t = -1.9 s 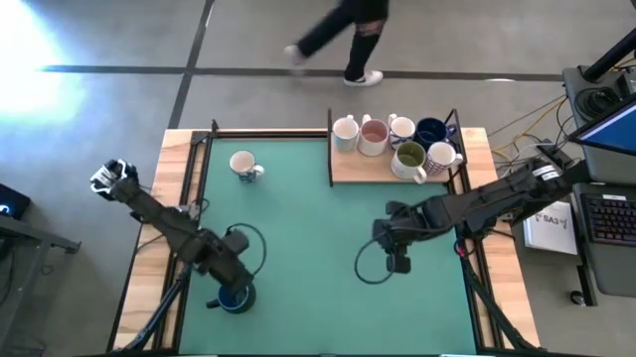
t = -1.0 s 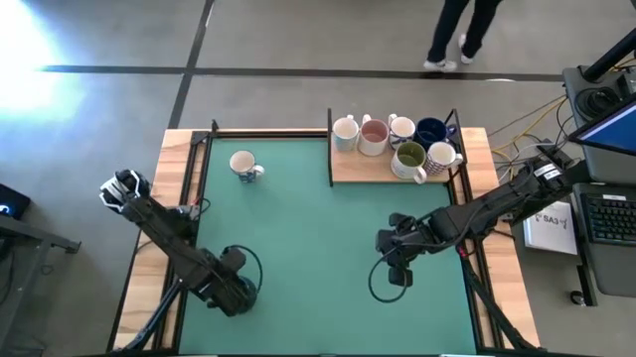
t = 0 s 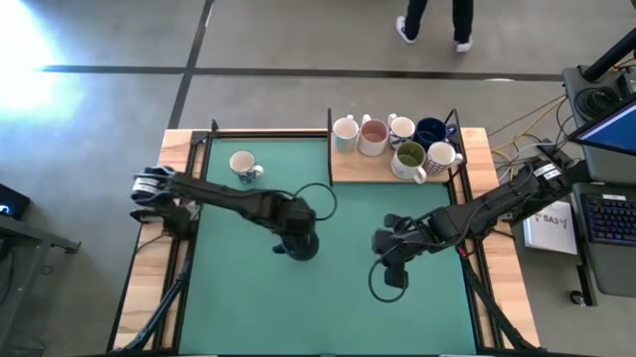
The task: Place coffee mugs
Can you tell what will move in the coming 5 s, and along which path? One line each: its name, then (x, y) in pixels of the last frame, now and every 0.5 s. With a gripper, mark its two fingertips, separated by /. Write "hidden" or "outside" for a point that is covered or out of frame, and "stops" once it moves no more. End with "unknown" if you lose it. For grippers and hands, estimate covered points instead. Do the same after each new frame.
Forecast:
dark teal mug: (300, 245) (314, 234) (316, 230) (317, 230) (318, 230) (319, 230) (348, 229) (360, 230) (361, 231) (363, 233) (366, 235)
robot's left gripper: (293, 227)/(293, 228) (308, 218)/(309, 219) (304, 215)/(306, 221) (289, 222)/(292, 229) (274, 232)/(277, 238) (268, 231)/(271, 237) stops
robot's right gripper: (377, 261)/(377, 255) (361, 260)/(359, 254) (350, 248)/(348, 242) (333, 249)/(330, 238) (318, 241)/(315, 232) (322, 244)/(321, 240) (358, 238)/(358, 238) (371, 235)/(369, 233) (372, 237)/(369, 233) (373, 247)/(371, 242) (363, 251)/(363, 246)

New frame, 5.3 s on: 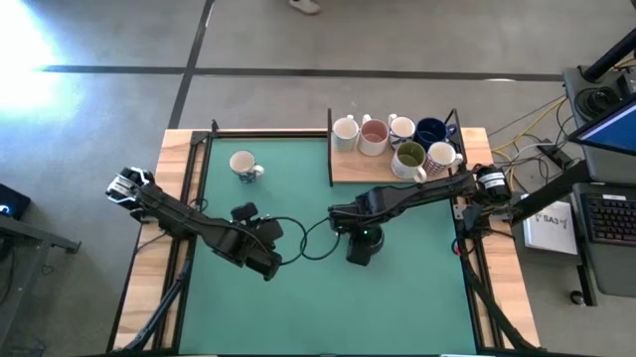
dark teal mug: (368, 237) (365, 235) (360, 231) (356, 229) (356, 227) (356, 227) (356, 227) (356, 220) (357, 212) stops
robot's right gripper: (356, 246)/(357, 240) (358, 245)/(358, 243) (362, 243)/(362, 242) (362, 240)/(358, 235) (358, 243)/(357, 235) (339, 233)/(345, 226) (339, 228)/(345, 221) (351, 225)/(351, 225) (367, 229)/(367, 229) (359, 219)/(359, 218) (363, 217)/(363, 212)

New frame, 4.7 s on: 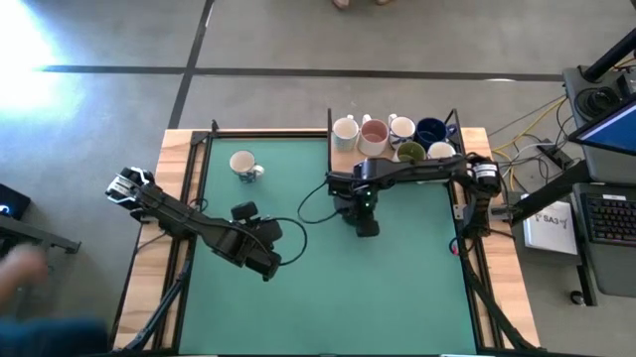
dark teal mug: (357, 208) (357, 208) (357, 208) (357, 208) (357, 208) (357, 208) (359, 206) (367, 192) (376, 181) (383, 174) (383, 174)
robot's right gripper: (359, 219)/(358, 218) (365, 214)/(365, 208) (368, 216)/(371, 211) (371, 226)/(378, 218) (366, 226)/(374, 218) (368, 225)/(371, 222) (367, 224)/(370, 221) (370, 211)/(372, 209) (374, 194)/(377, 192) (379, 186)/(381, 185) (379, 186)/(382, 184)

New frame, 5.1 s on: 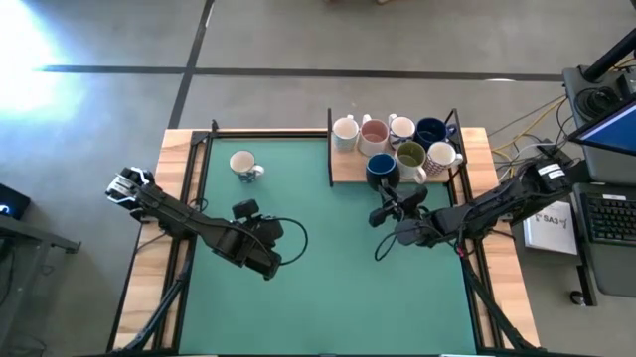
dark teal mug: (383, 174) (377, 170) (372, 166) (356, 166) (355, 165) (357, 166) (360, 167) (364, 167) (373, 167) stops
robot's right gripper: (379, 186)/(382, 184) (372, 184)/(375, 183) (367, 177)/(369, 176) (352, 176)/(354, 175) (349, 177)/(352, 176) (349, 182)/(351, 181) (350, 183)/(352, 181) (352, 183)/(354, 182) (351, 183)/(356, 179) (359, 185)/(363, 182) (363, 185)/(367, 182)

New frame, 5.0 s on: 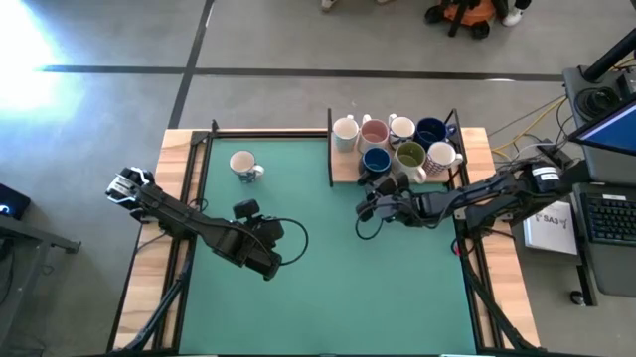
robot's left gripper: (272, 224)/(275, 230) (272, 224)/(275, 230) (272, 224)/(275, 230) (272, 221)/(275, 227) (267, 200)/(270, 205) (244, 173)/(248, 177) (249, 167)/(252, 172) (248, 174)/(251, 177) (255, 182)/(255, 183) (290, 208)/(290, 208) (323, 233)/(323, 233)
robot's right gripper: (363, 185)/(367, 182) (365, 184)/(369, 181) (366, 184)/(370, 181) (363, 205)/(365, 201) (363, 207)/(365, 202) (373, 203)/(375, 198) (377, 203)/(379, 197) (379, 203)/(381, 198) (381, 203)/(382, 198) stops

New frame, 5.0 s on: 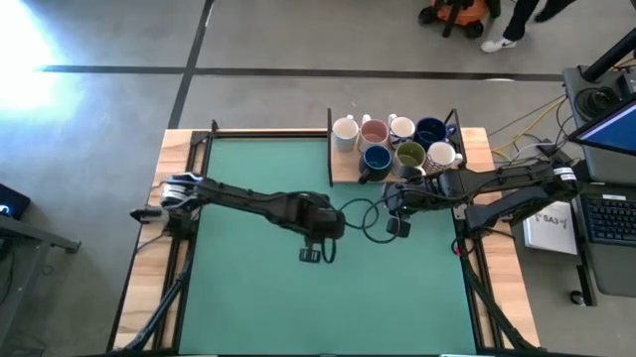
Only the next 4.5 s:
robot's left gripper: (323, 233)/(323, 233) (326, 236)/(326, 236) (328, 224)/(327, 228) (328, 234)/(326, 240) (319, 223)/(318, 229) (290, 216)/(291, 223) (268, 215)/(271, 221) stops
robot's right gripper: (385, 205)/(386, 200) (394, 207)/(395, 201) (393, 207)/(395, 201) (393, 207)/(394, 201) (385, 212)/(385, 207) (368, 226)/(366, 220) (355, 226)/(354, 222) (347, 227)/(344, 220) (344, 229)/(341, 222) (345, 226)/(345, 225)

